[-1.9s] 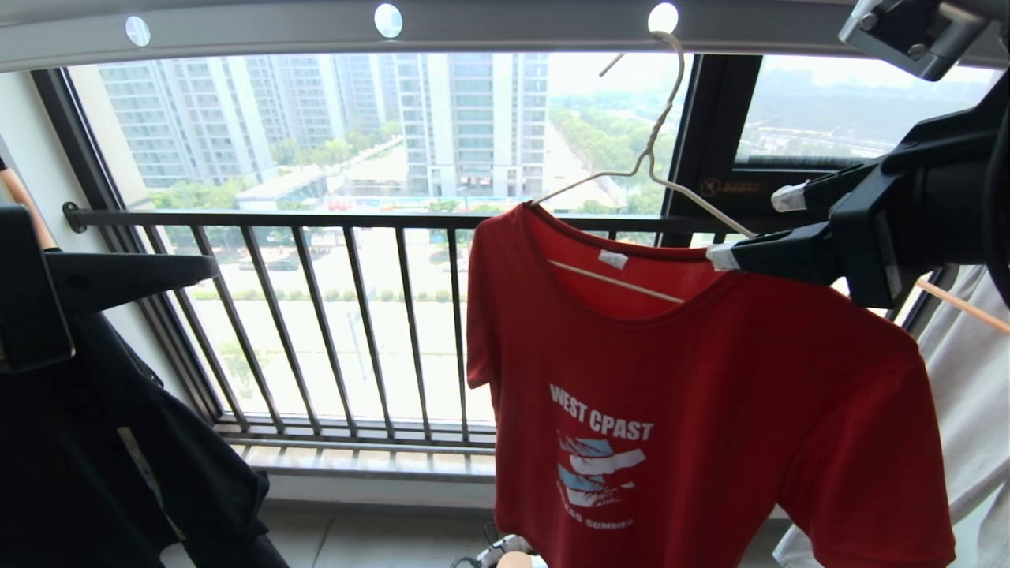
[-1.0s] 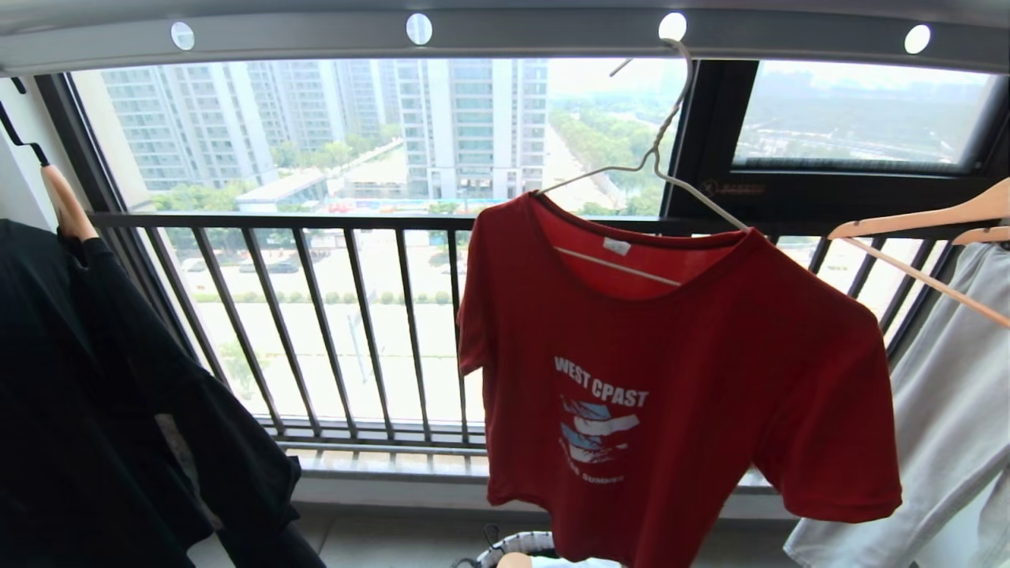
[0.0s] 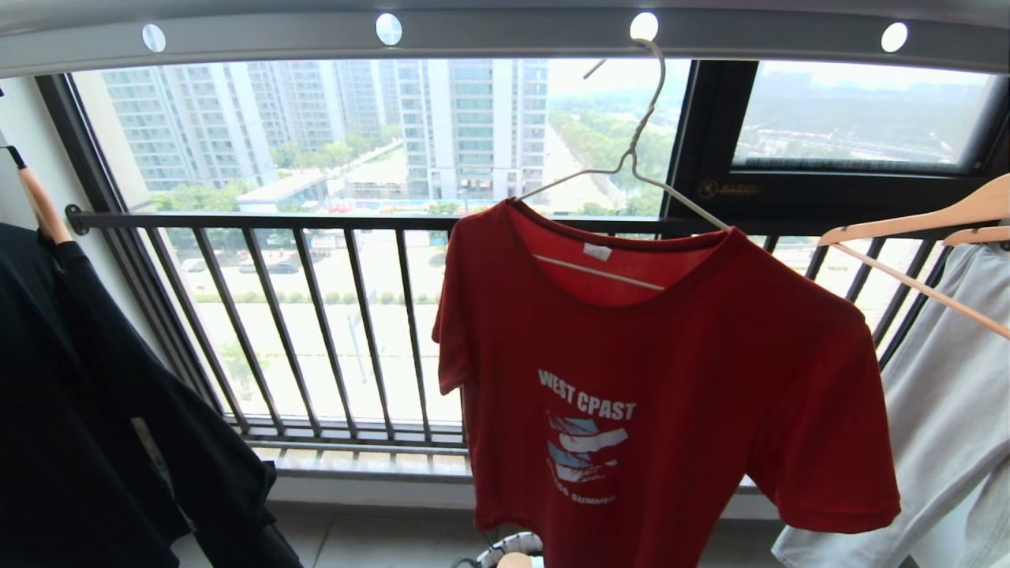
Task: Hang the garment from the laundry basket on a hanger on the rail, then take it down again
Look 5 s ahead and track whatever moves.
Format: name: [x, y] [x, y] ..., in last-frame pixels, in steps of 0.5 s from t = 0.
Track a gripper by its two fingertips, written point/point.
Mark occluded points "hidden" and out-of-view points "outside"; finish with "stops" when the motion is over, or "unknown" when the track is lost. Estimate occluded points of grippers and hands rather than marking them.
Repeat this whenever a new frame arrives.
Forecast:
red printed T-shirt: [663, 385] [673, 388] [683, 391] [685, 391] [677, 385] [676, 385] [675, 388] [682, 393] [690, 398] [688, 390] [671, 384]
white wire hanger: [644, 216] [655, 218] [665, 220] [671, 220] [665, 217] [659, 217] [657, 219] [663, 221] [669, 224] [670, 220] [661, 217]

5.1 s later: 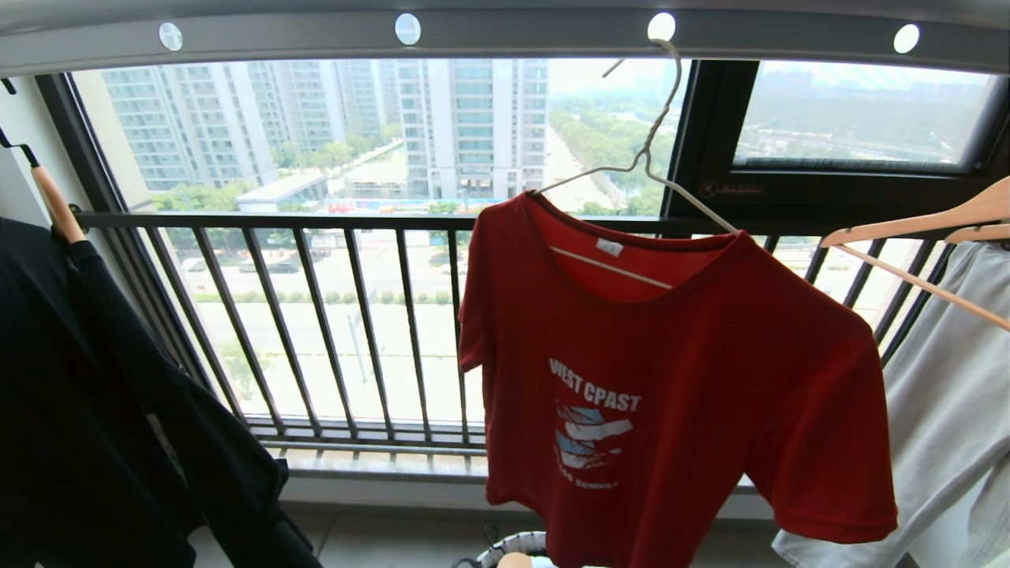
red printed T-shirt: [669, 383] [671, 385] [670, 391] [679, 395] [683, 395] [679, 388] [672, 384] [661, 383] [666, 383] [693, 385] [720, 388]
white wire hanger: [660, 216] [654, 216] [654, 218] [664, 221] [668, 221] [666, 217] [659, 215] [651, 213] [655, 209] [676, 203] [696, 197]
robot's right gripper: outside outside outside [848, 151]/[866, 146] [701, 172]/[741, 158] [630, 191]/[679, 173] [593, 195]/[640, 178] [604, 186]/[607, 185] [612, 176]/[615, 175] [623, 164]/[627, 163] [641, 166]/[644, 164]

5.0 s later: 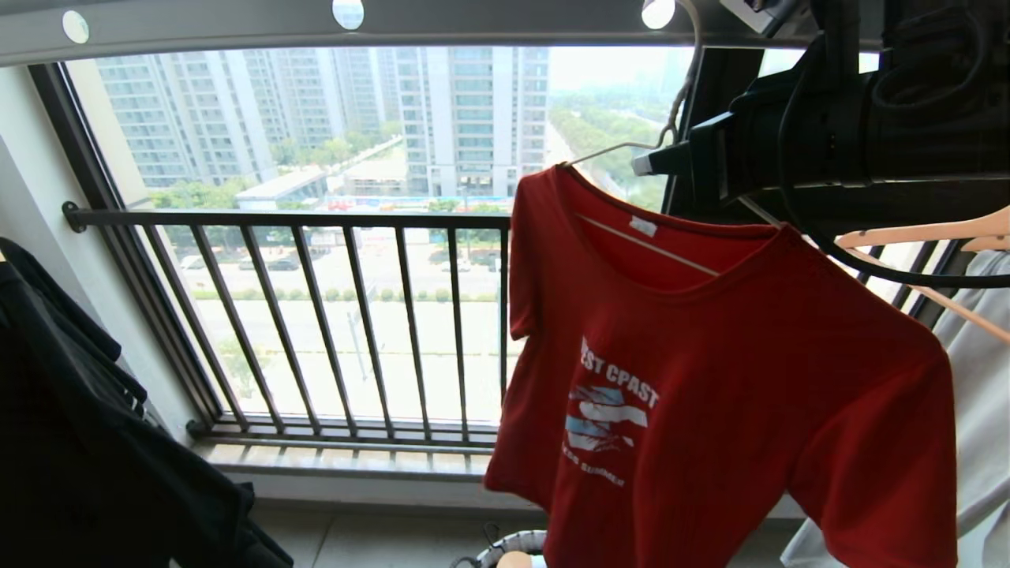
red printed T-shirt: [720, 388] [708, 373] [709, 385] [713, 436] [698, 484] [702, 483] [678, 493] [656, 500] [643, 501] [635, 499] [627, 498]
white wire hanger: [696, 197] [697, 185] [733, 192] [781, 246] [773, 323] [747, 322] [708, 344] [681, 350] [666, 349] [657, 347] [648, 345]
robot's left gripper: outside outside outside outside outside outside outside outside/[3, 524] [269, 357]/[271, 358] [442, 343]/[453, 347] [447, 327]/[515, 342]
robot's right gripper: [641, 166]/[644, 164] [642, 143]/[646, 141] [664, 110]/[668, 108] [729, 196]/[732, 194] [708, 276]/[712, 273] [692, 275]/[695, 273] [654, 302]/[658, 300] [629, 311]/[632, 309] [627, 294]/[630, 292] [623, 293]/[627, 291] [610, 302]/[614, 300]

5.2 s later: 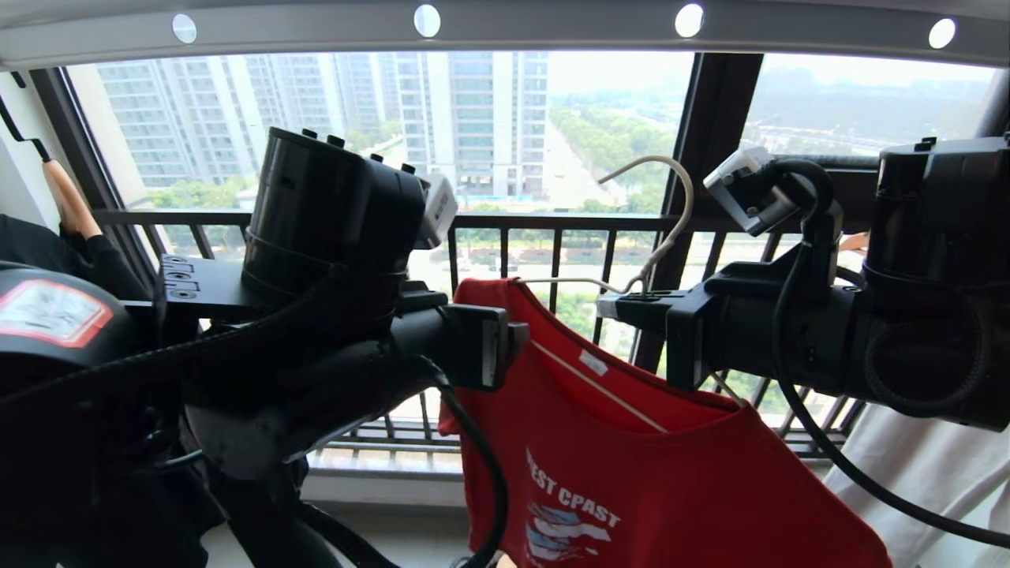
red printed T-shirt: [623, 497] [631, 497] [633, 497] [634, 497] [634, 497] [628, 493] [614, 481] [599, 467] [597, 461] stops
white wire hanger: [644, 344] [648, 344] [649, 343] [650, 342] [652, 342] [647, 341] [638, 338] [627, 336] stops
robot's left gripper: [447, 316]/[530, 325] [442, 318]/[532, 326] [444, 299]/[538, 300] [423, 294]/[516, 296] [430, 296]/[506, 298] [464, 297]/[468, 297] [430, 271]/[434, 271] [417, 267]/[421, 267] [422, 273]/[424, 272] [421, 259]/[422, 257] [416, 264]/[418, 262]

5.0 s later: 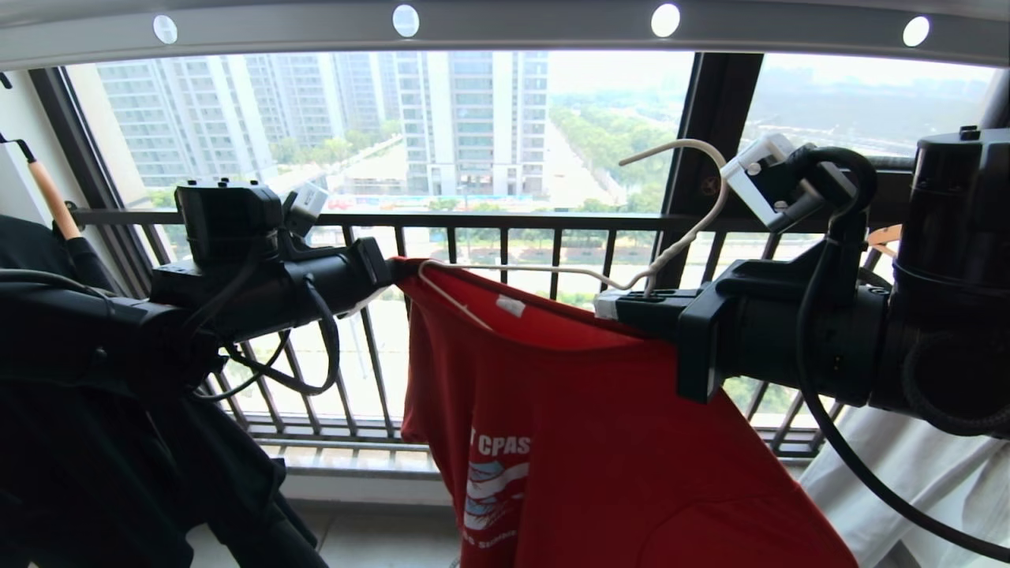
red printed T-shirt: [597, 458] [602, 461] [616, 473] [600, 499] [584, 528] [563, 525] [541, 523] [523, 518] [511, 509] stops
white wire hanger: [625, 334] [629, 330] [638, 302] [639, 265] [637, 246] [642, 259] [647, 272] [652, 278] [658, 271] stops
robot's left gripper: [416, 264]/[418, 262] [433, 278]/[435, 277] [455, 299]/[457, 299] [478, 306]/[481, 305] [497, 333]/[500, 333] [526, 391]/[529, 392] [527, 392]/[531, 393] [516, 390]/[519, 391] [511, 407]/[514, 408] [508, 408]/[511, 409] [502, 408]/[515, 411]
robot's right gripper: [604, 306]/[607, 304] [605, 302]/[608, 299] [602, 257]/[606, 256] [600, 220]/[603, 220] [607, 192]/[610, 192] [608, 197]/[611, 197] [608, 235]/[612, 234] [619, 227]/[623, 226] [625, 219]/[629, 218] stops

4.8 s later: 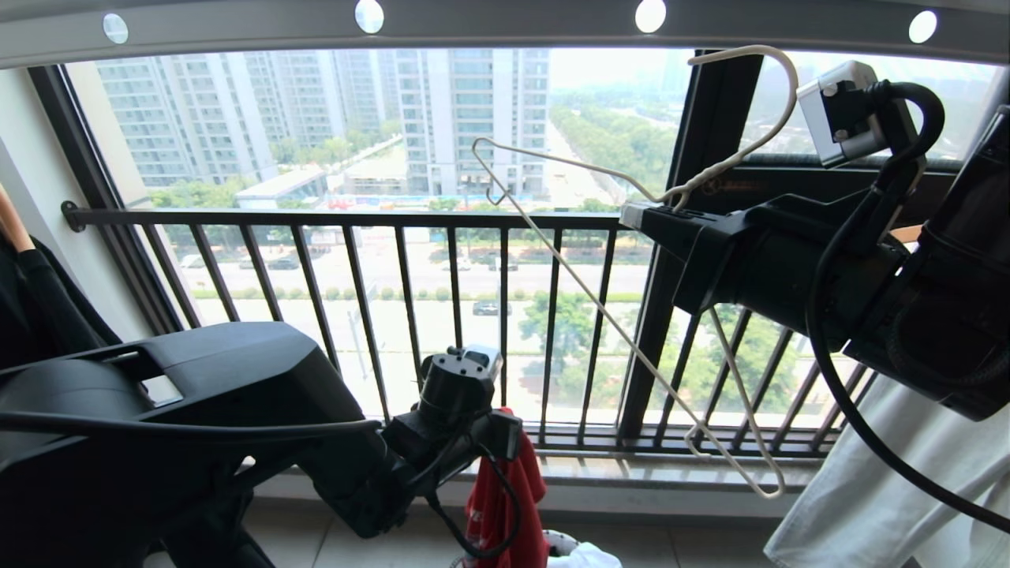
red printed T-shirt: [507, 505] [517, 508] [522, 514] [515, 508] [514, 544] stops
white wire hanger: [661, 267] [663, 267] [663, 267] [664, 265] [664, 264] [663, 277] [662, 292] [670, 299] [682, 264] [668, 246] [649, 221]
robot's left gripper: [508, 408]/[510, 408] [491, 404]/[526, 414] [477, 410]/[529, 429] [465, 409]/[524, 421] [455, 431]/[518, 438] [467, 432]/[503, 436] [480, 426]/[483, 426] [458, 396]/[461, 396] [417, 352]/[420, 352] [378, 312]/[382, 312] [371, 312]/[374, 313]
robot's right gripper: [628, 215]/[632, 214] [629, 216]/[633, 214] [629, 216]/[633, 215] [629, 215]/[633, 213] [631, 213]/[635, 212] [631, 213]/[635, 212] [627, 225]/[631, 224] [629, 248]/[632, 246] [649, 214]/[653, 213] [635, 194]/[640, 193] [617, 177]/[622, 176]

